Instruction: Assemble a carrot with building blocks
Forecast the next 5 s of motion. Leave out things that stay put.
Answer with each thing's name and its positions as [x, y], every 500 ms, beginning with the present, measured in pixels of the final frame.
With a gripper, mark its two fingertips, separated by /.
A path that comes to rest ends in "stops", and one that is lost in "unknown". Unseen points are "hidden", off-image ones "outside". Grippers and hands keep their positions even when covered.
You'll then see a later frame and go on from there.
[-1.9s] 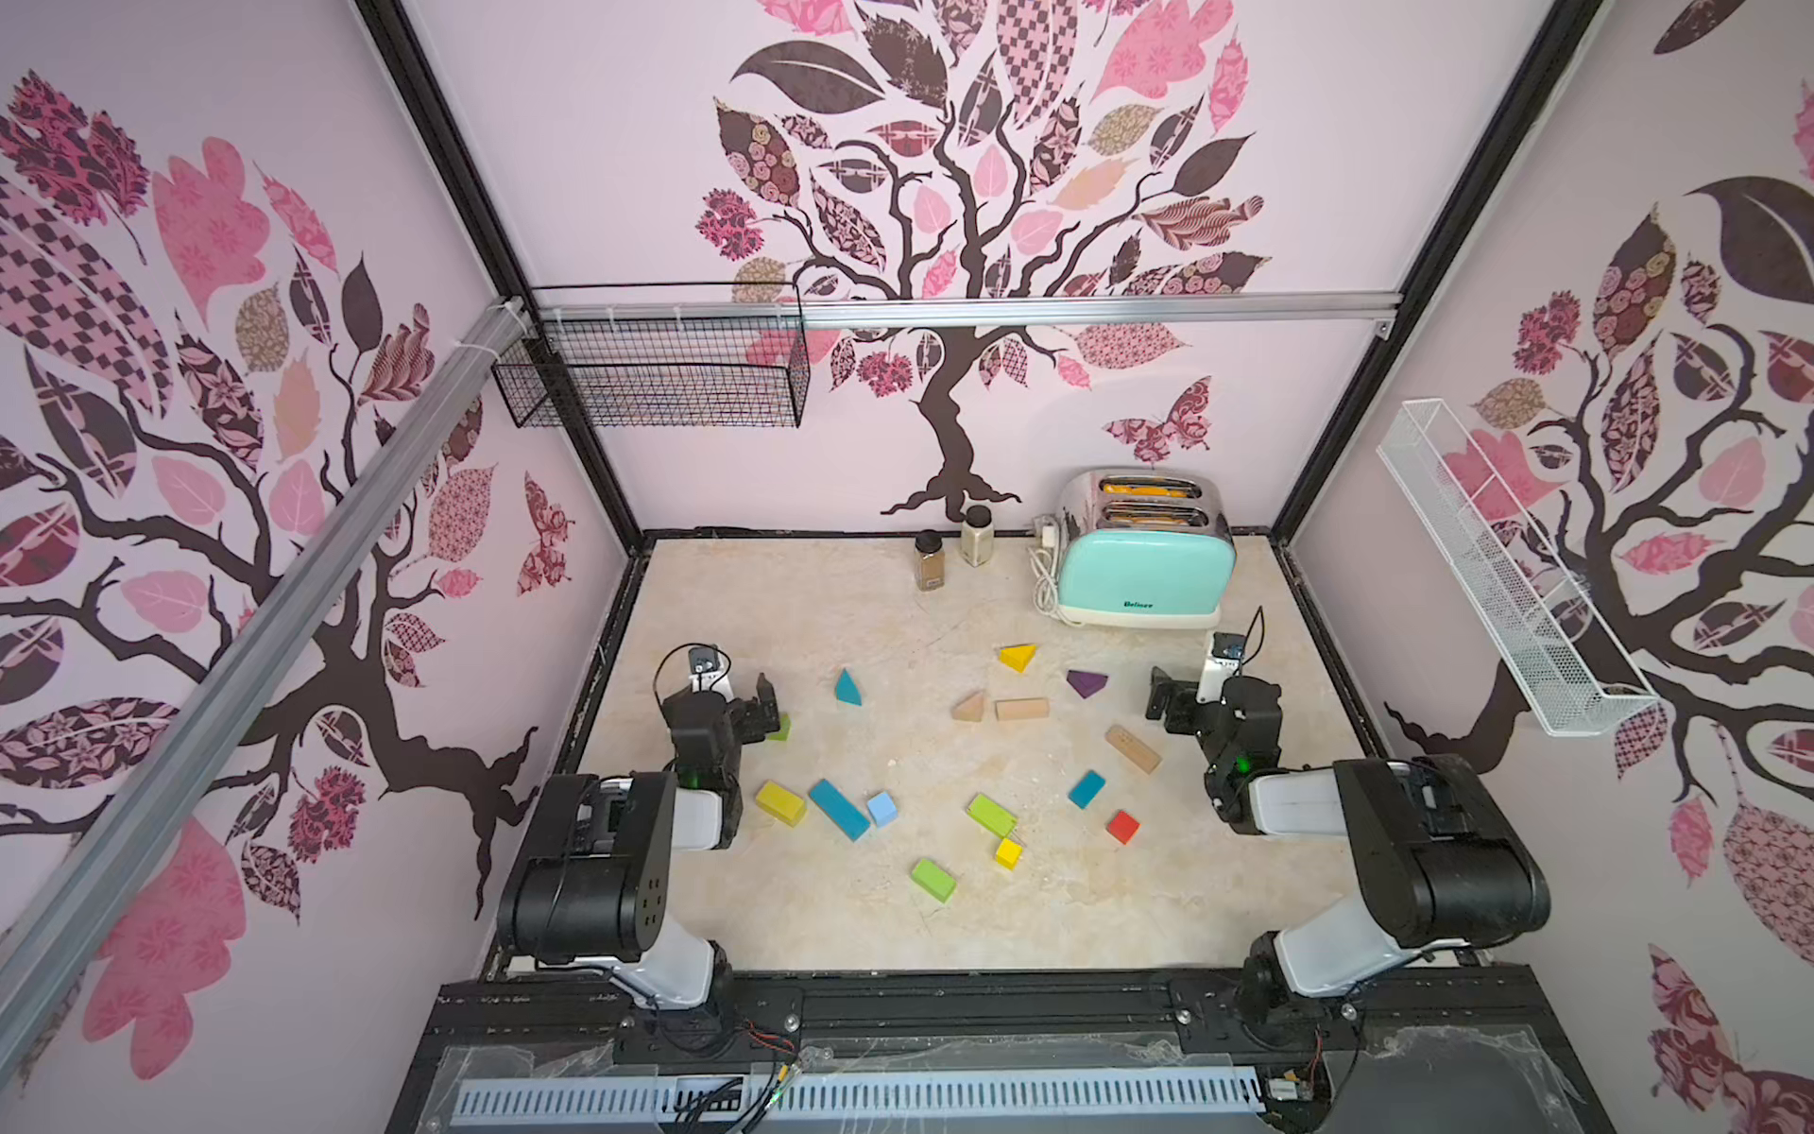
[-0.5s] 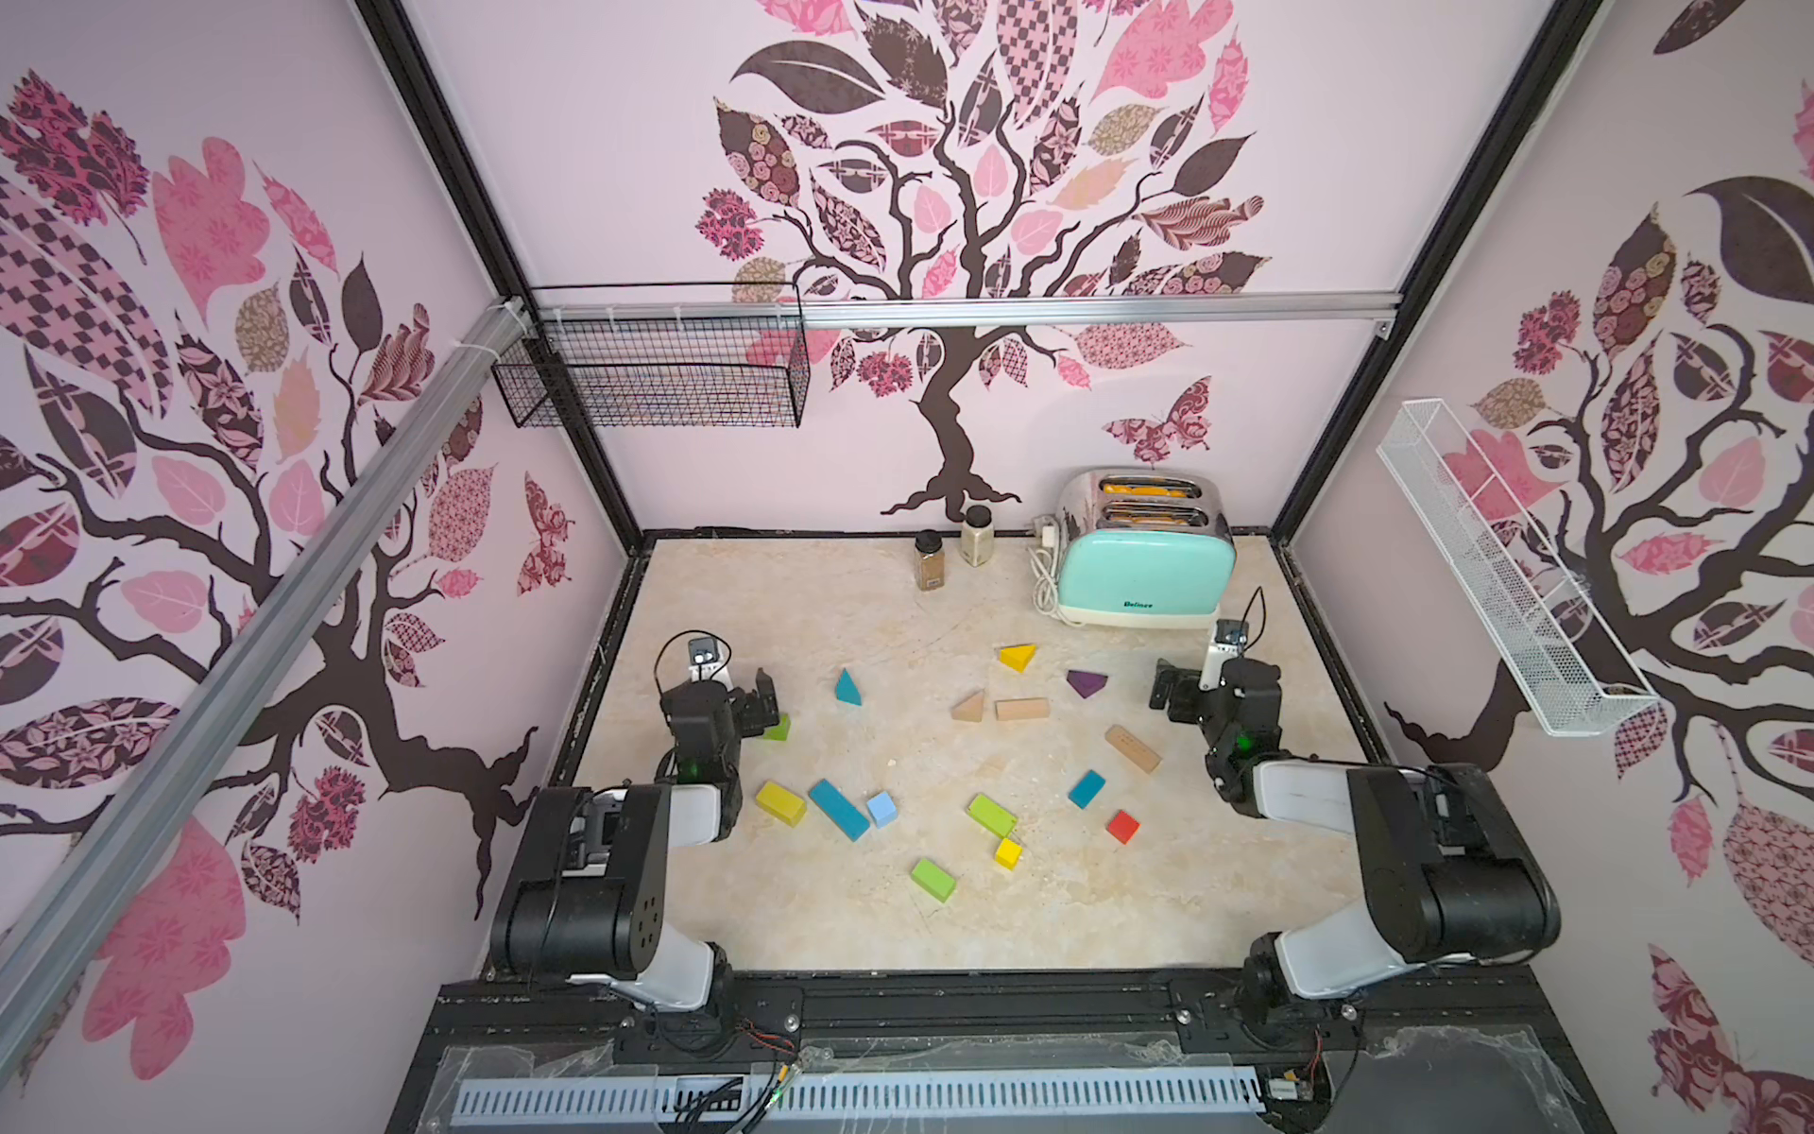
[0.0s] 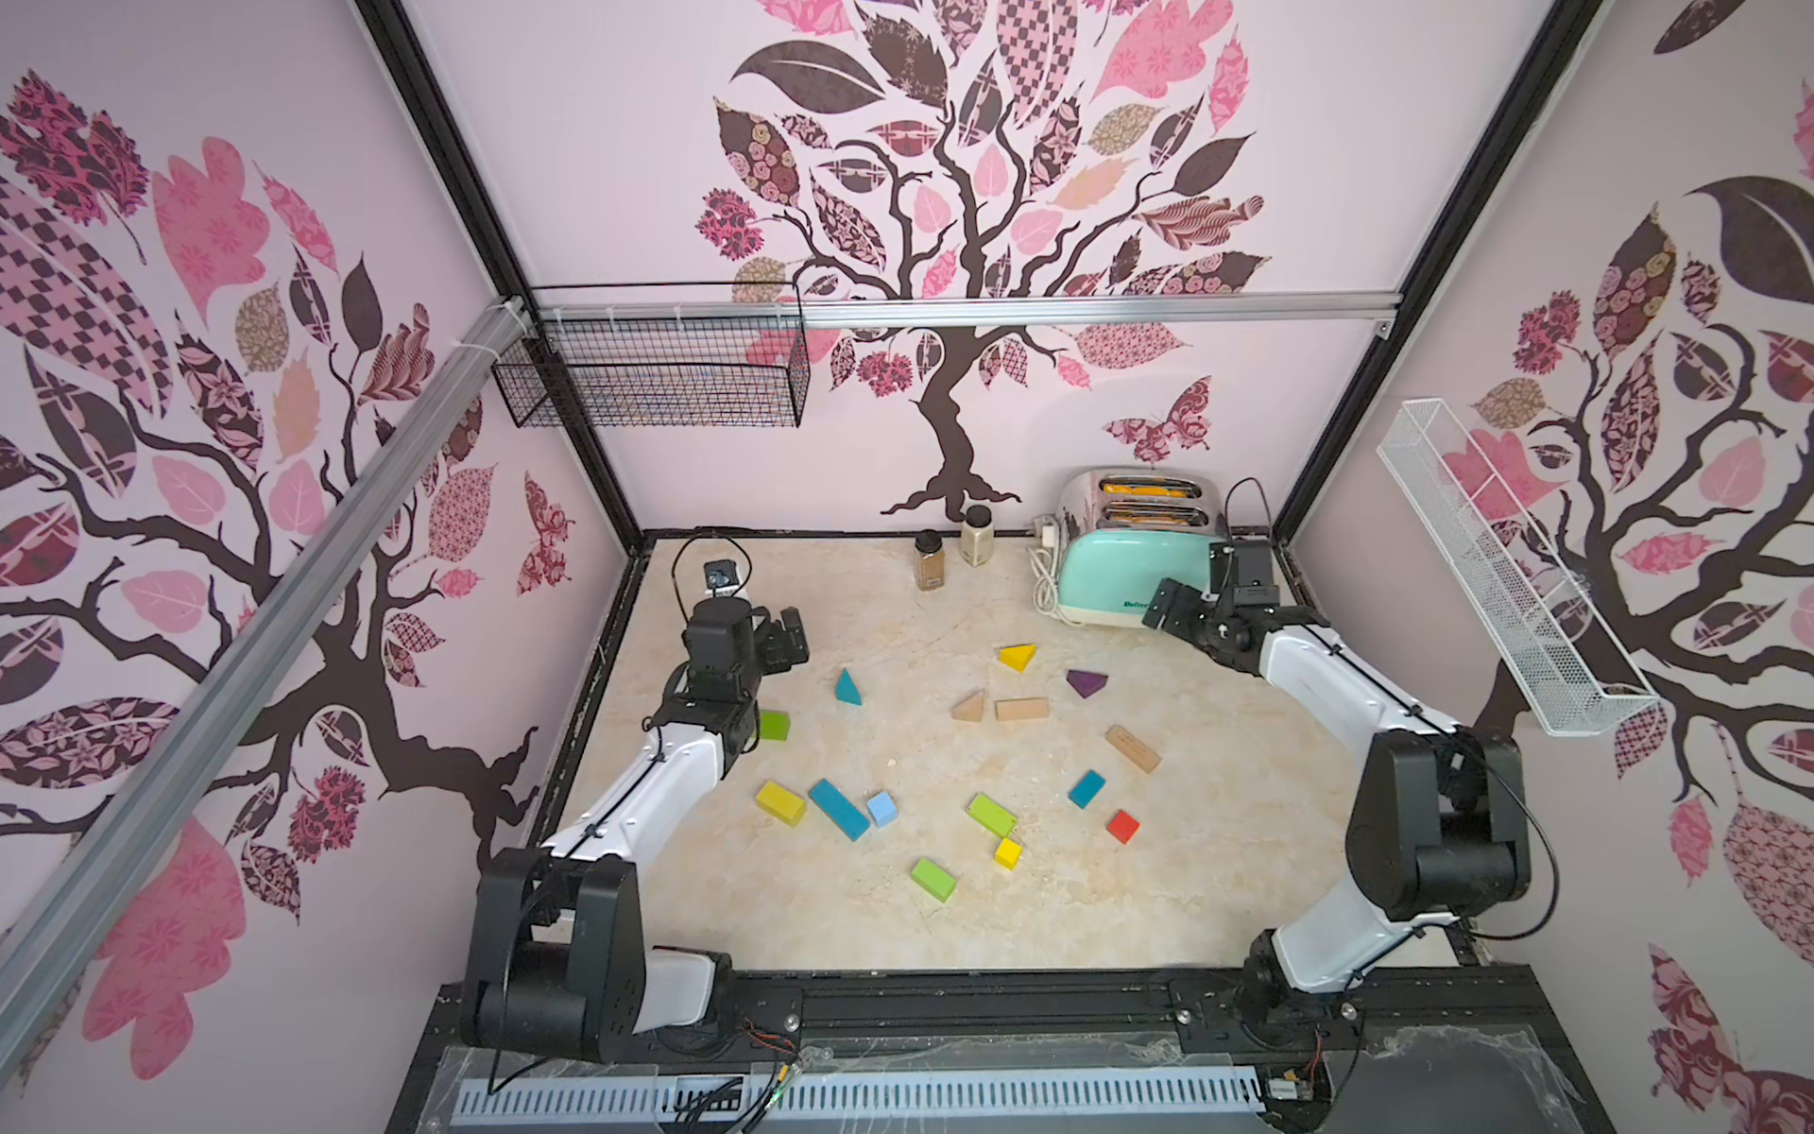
long teal block: [839, 811] [839, 811] [839, 811] [839, 811] [837, 814] [840, 817] [938, 739] [1017, 748] [1050, 743] [1063, 738] [1069, 737]
robot's left gripper: [725, 623]/[794, 611] [787, 646]/[852, 627] [797, 791]/[841, 765] [800, 831]/[844, 797] [814, 819]/[847, 794] [818, 820]/[838, 809] [922, 698]/[943, 700] [1025, 731]/[1041, 744] [1056, 729]/[1068, 745] [1074, 699]/[1090, 734] [1027, 658]/[1070, 709]
robot's right gripper: [1148, 607]/[1208, 635] [1051, 670]/[1115, 678] [1041, 697]/[1104, 703] [1039, 702]/[1102, 707] [1039, 703]/[1102, 709] [1038, 697]/[1101, 704] [1071, 644]/[1139, 657] [1094, 648]/[1161, 668] [1094, 641]/[1160, 662] [1094, 638]/[1160, 659] [1103, 599]/[1170, 619]

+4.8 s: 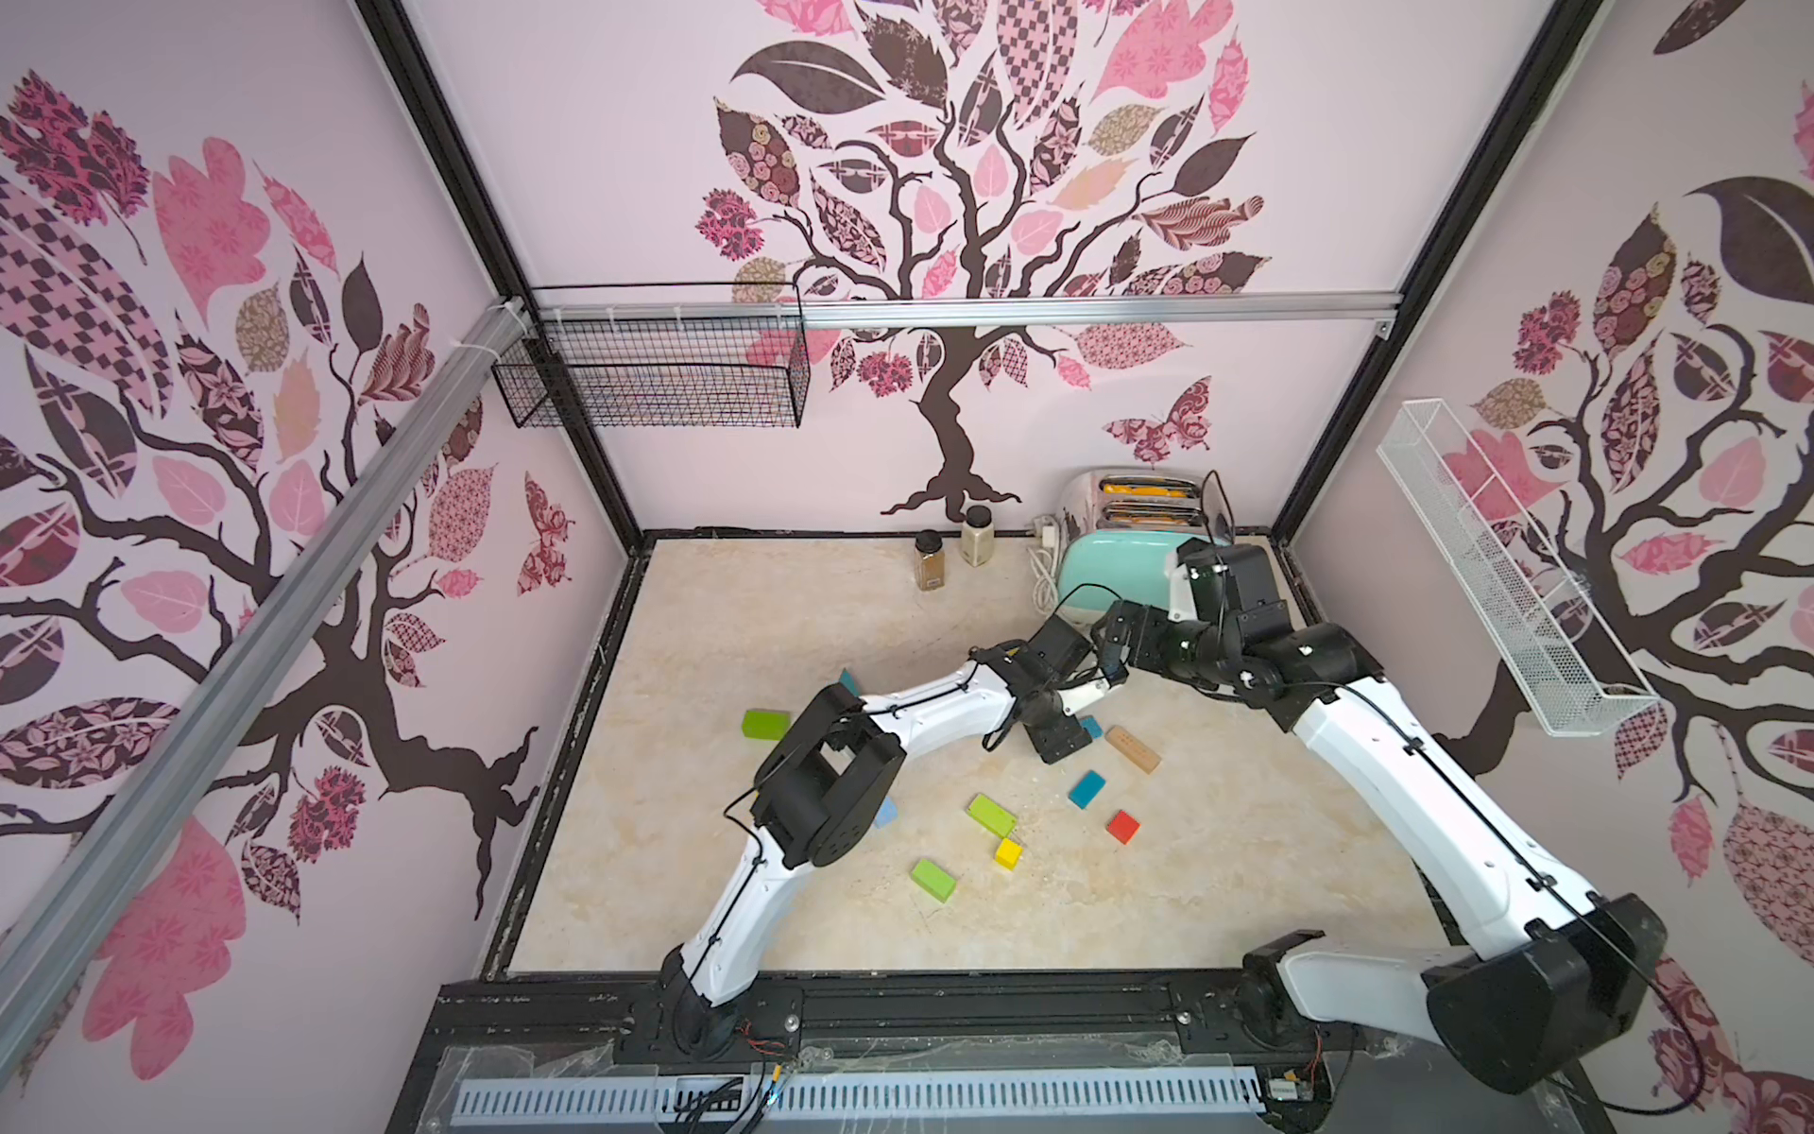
short wooden block: hidden hidden [1020, 709] [1020, 709] [1020, 709] [1020, 709] hidden hidden hidden [1058, 742] [1060, 740]
robot's left gripper: [1050, 696]/[1075, 742] [935, 642]/[995, 668] [888, 683]/[955, 688] stops
robot's right gripper: [1093, 630]/[1160, 649] [1076, 612]/[1136, 627] [1011, 662]/[1058, 670] [992, 695]/[1049, 699] [995, 711]/[1051, 711] [1000, 713]/[1045, 711] [1018, 696]/[1066, 691] [1049, 763]/[1097, 756] [1040, 751]/[1087, 744] [1032, 748]/[1094, 742] [992, 652]/[1033, 643]

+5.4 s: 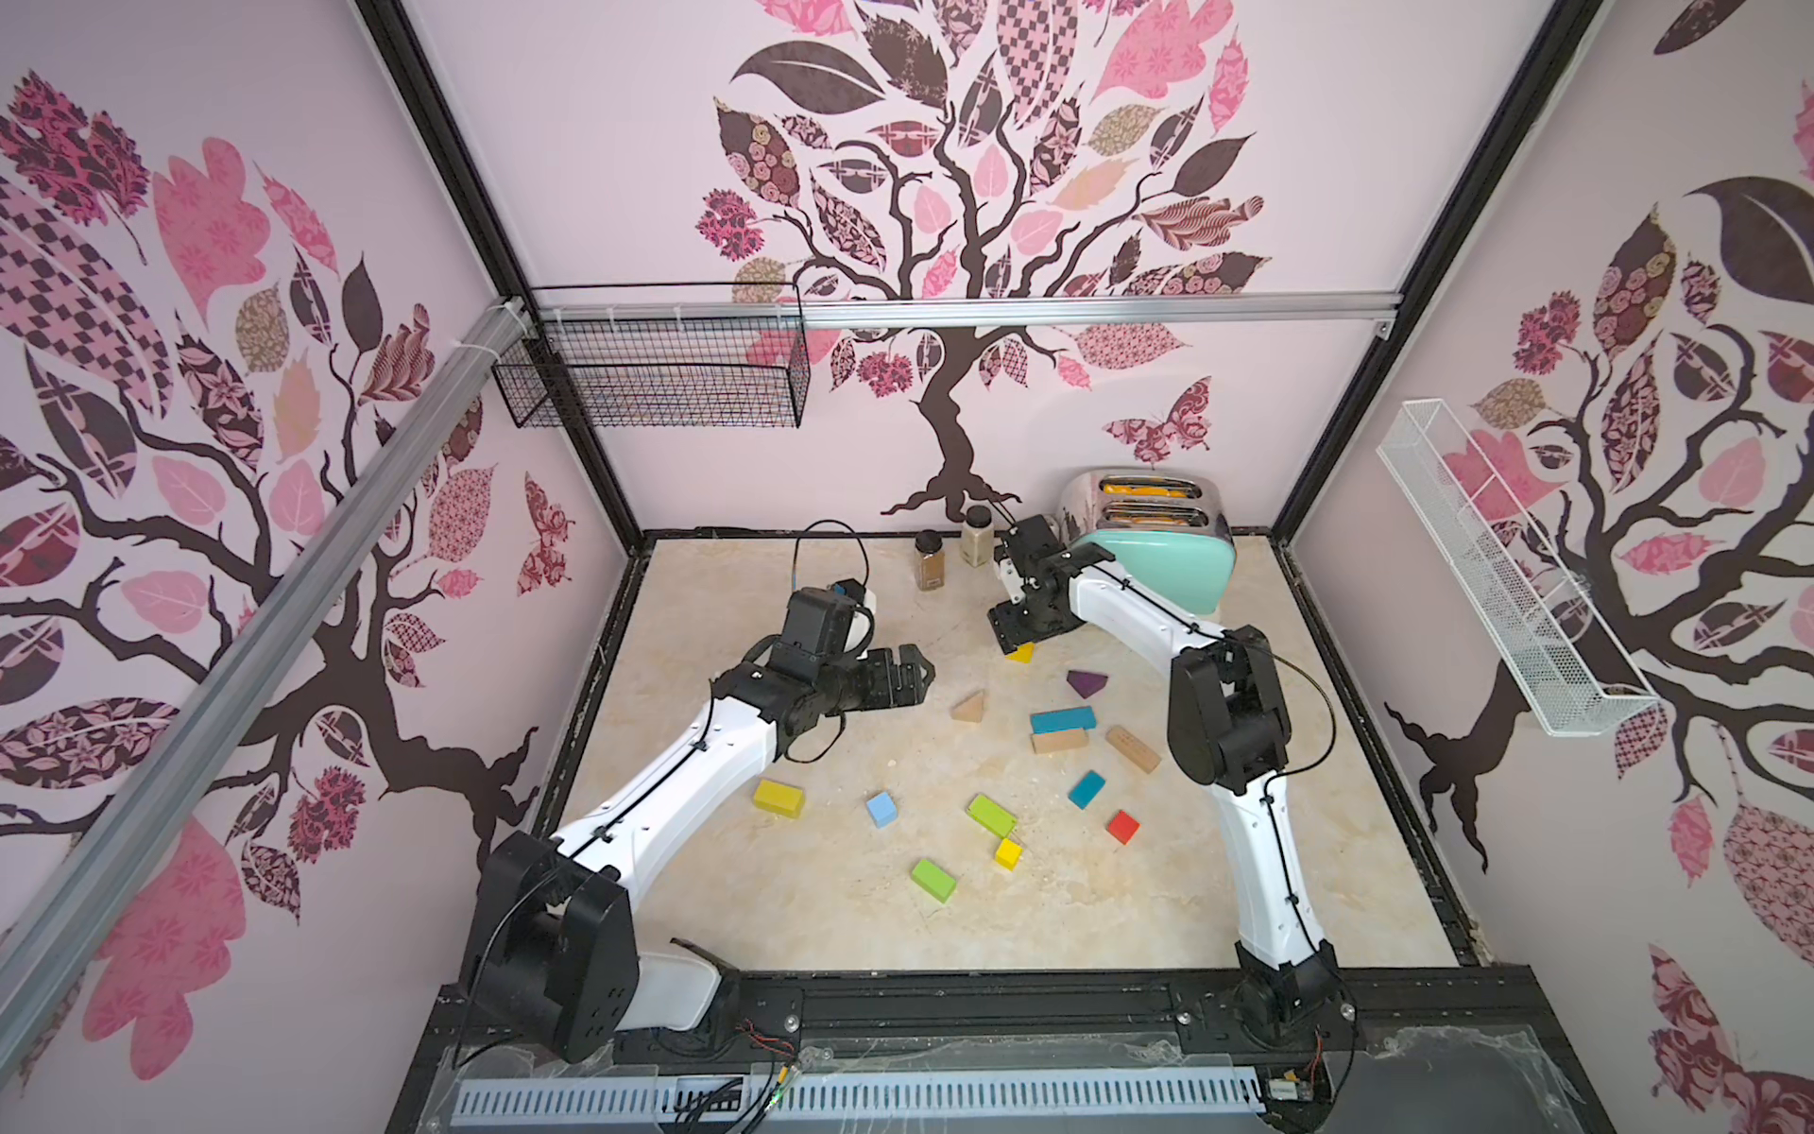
yellow triangular block: [1017, 652] [1020, 649] [1026, 652] hidden hidden [1026, 663] [1027, 666] [1035, 680] [1042, 695] stops
robot's right gripper: [997, 642]/[1036, 627] [981, 634]/[1025, 613] [995, 661]/[1025, 646] [1009, 672]/[1030, 663] [995, 671]/[1041, 655] [1004, 656]/[1024, 651] [1004, 657]/[1021, 652] [1015, 683]/[1030, 676] [1018, 694]/[1032, 687] [1012, 700]/[1033, 689] [1010, 665]/[1047, 653]

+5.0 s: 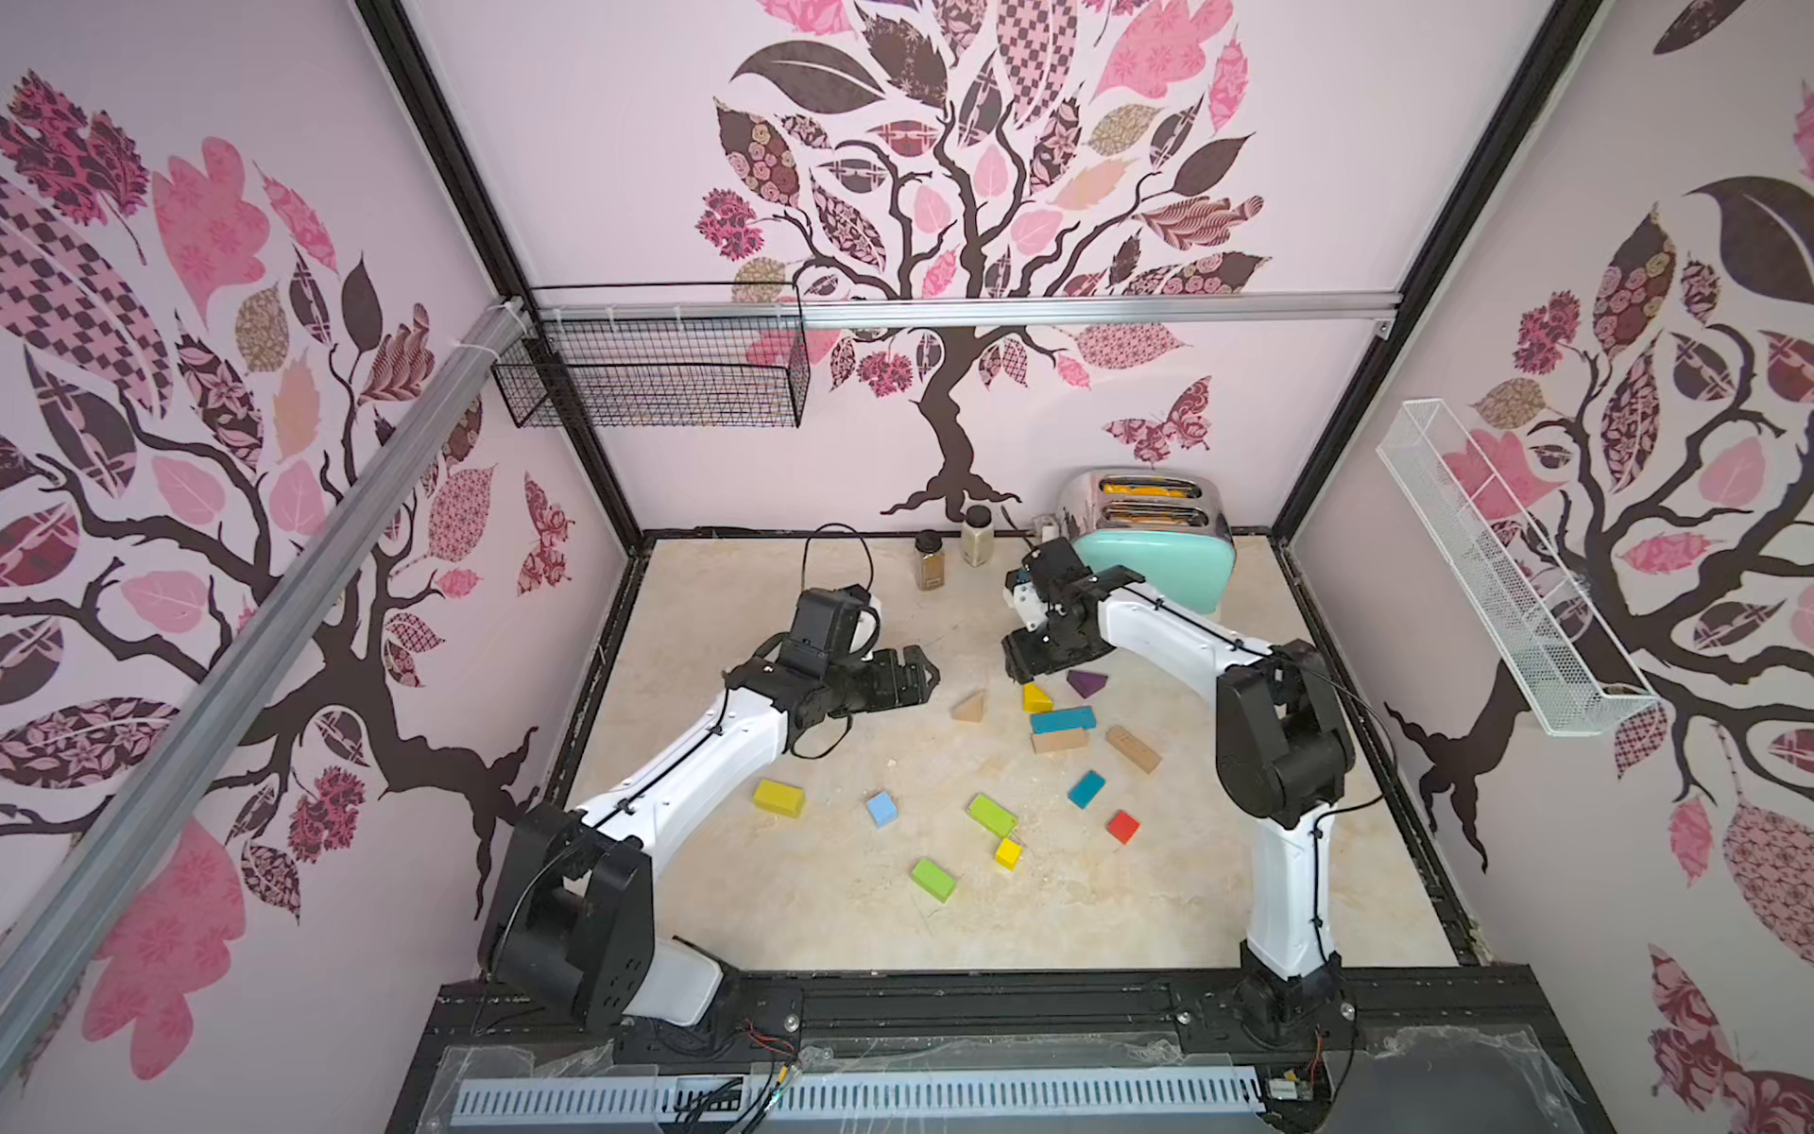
robot's left gripper: [879, 687]/[937, 676] [888, 683]/[945, 675] [892, 680]/[949, 673] [892, 680]/[949, 673] [892, 682]/[950, 675] [892, 682]/[950, 675] [893, 682]/[950, 674] [893, 681]/[950, 674] [893, 682]/[950, 674] [897, 673]/[954, 667] [913, 666]/[970, 663]
robot's right gripper: [1009, 671]/[1045, 659] [1073, 649]/[1120, 663] [1068, 661]/[1109, 686] [1079, 669]/[1110, 690] [1080, 672]/[1100, 685] [1072, 676]/[1091, 682] [1056, 676]/[1075, 680] [1061, 681]/[1078, 684] [1055, 679]/[1089, 688] [1088, 659]/[1152, 680] [1102, 725]/[1163, 758]

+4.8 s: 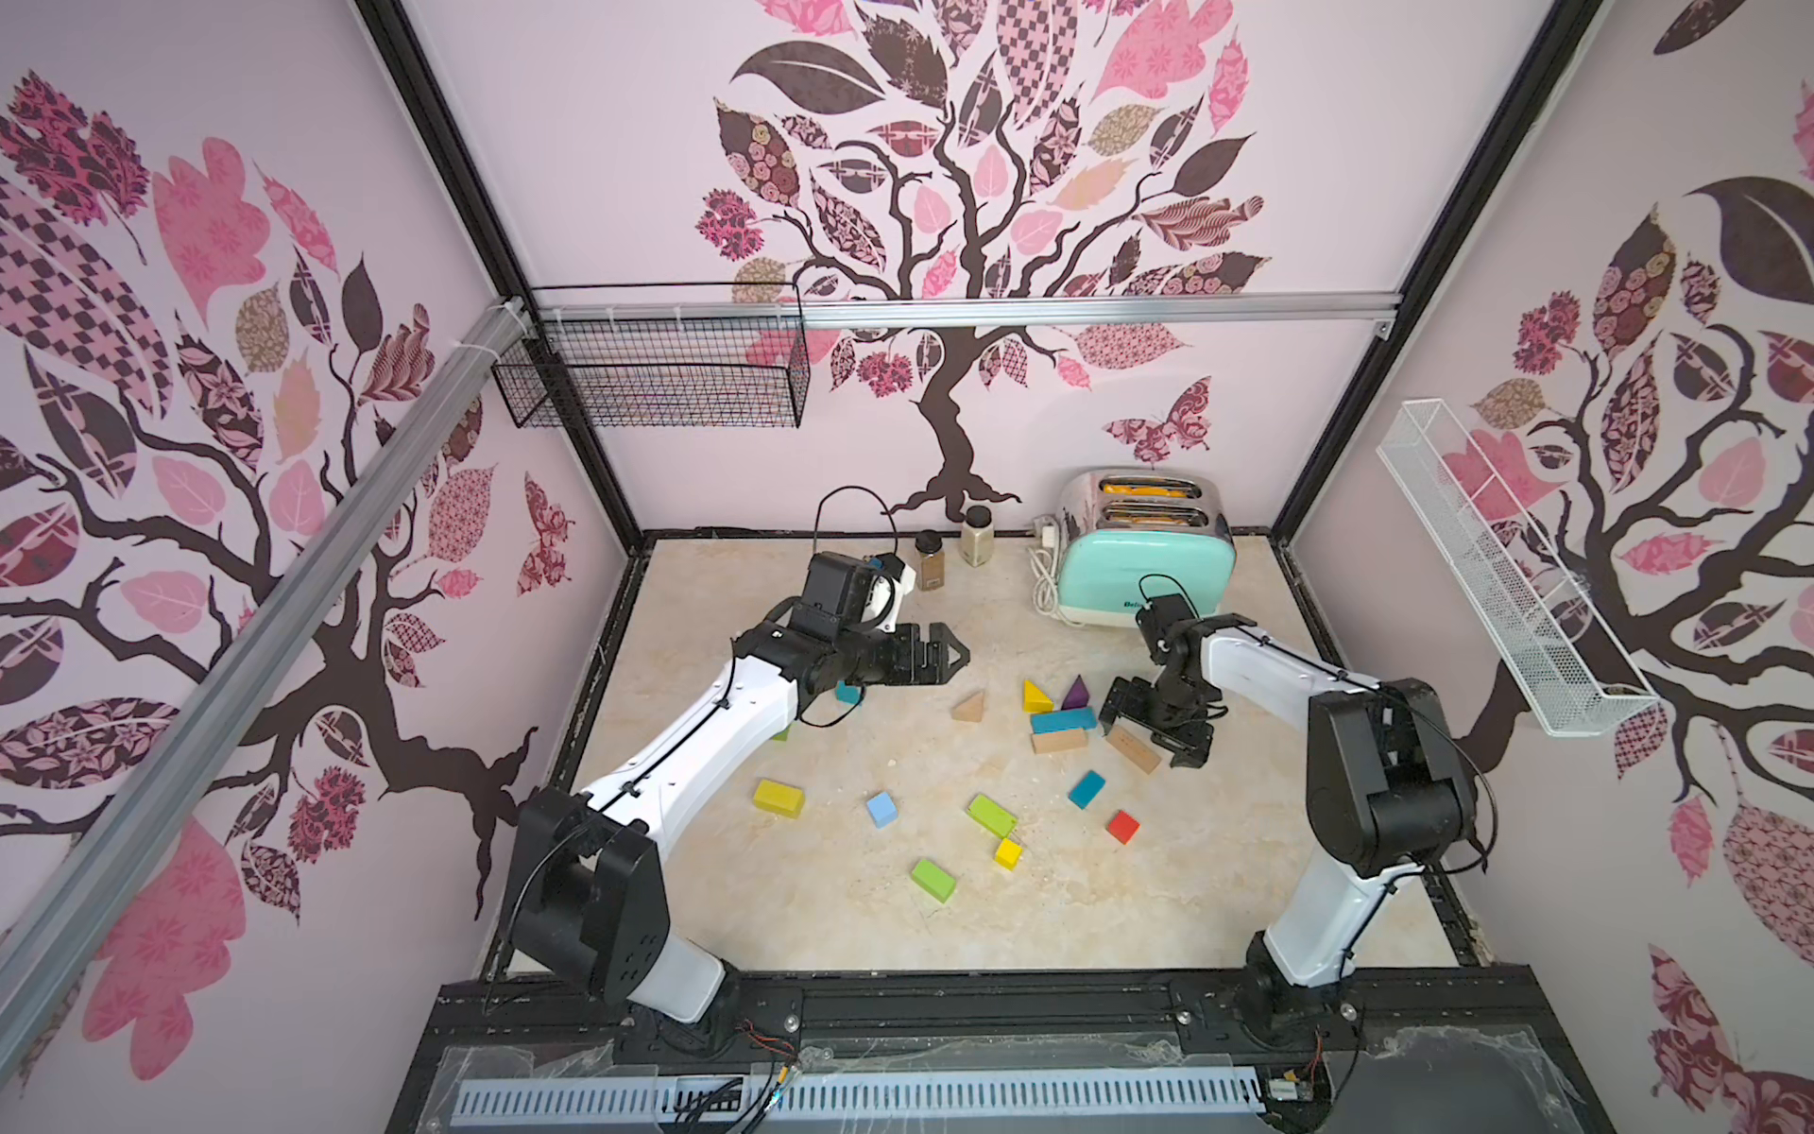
long wooden block: [1134, 748] [1132, 747] [1131, 746] [1119, 746] [1107, 746] [1094, 746] hidden hidden [1060, 748] [1060, 748] hidden
robot's right gripper: [1106, 731]/[1169, 762] [1103, 727]/[1161, 761] [1108, 730]/[1158, 759] [1106, 734]/[1159, 765] [1108, 740]/[1156, 762] [1066, 742]/[1116, 746] [1043, 756]/[1090, 747] [1037, 757]/[1084, 748] [1032, 752]/[1088, 742] [1036, 743]/[1100, 733] [987, 783]/[1055, 789]

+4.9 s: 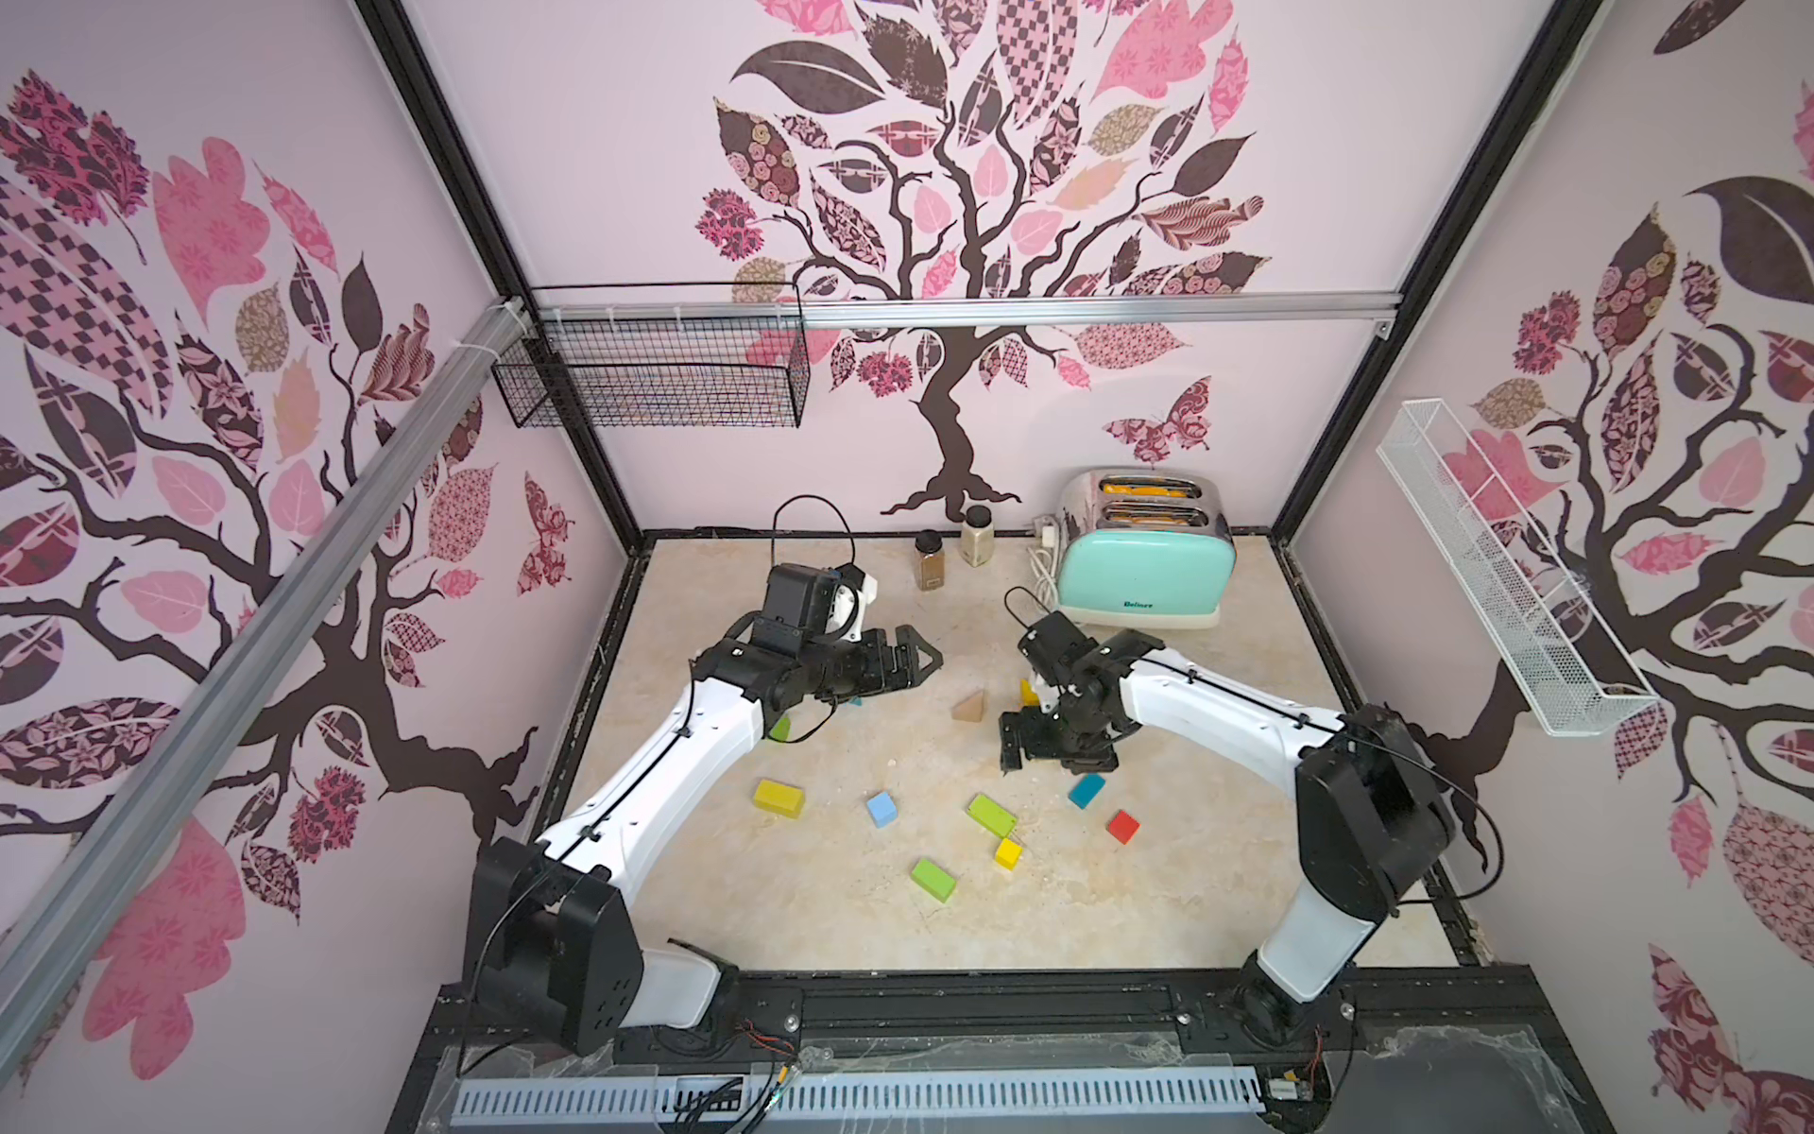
lime green block: [992, 814] [992, 814] [992, 814] [989, 816] hidden hidden hidden hidden hidden [1066, 760] hidden
robot's left gripper: [884, 674]/[940, 661] [883, 710]/[939, 701] [881, 731]/[936, 727] [875, 742]/[931, 738] [883, 757]/[941, 759] [885, 749]/[944, 747] [889, 740]/[949, 737] stops
robot's right gripper: [1001, 768]/[1068, 770] [971, 795]/[1038, 817] [962, 802]/[1025, 833] [971, 812]/[1010, 830] [1011, 781]/[1055, 781] [1044, 774]/[1083, 763] [1041, 777]/[1080, 767] [1050, 777]/[1090, 770] [1046, 772]/[1084, 766] [1043, 766]/[1087, 760] [1040, 768]/[1100, 760]

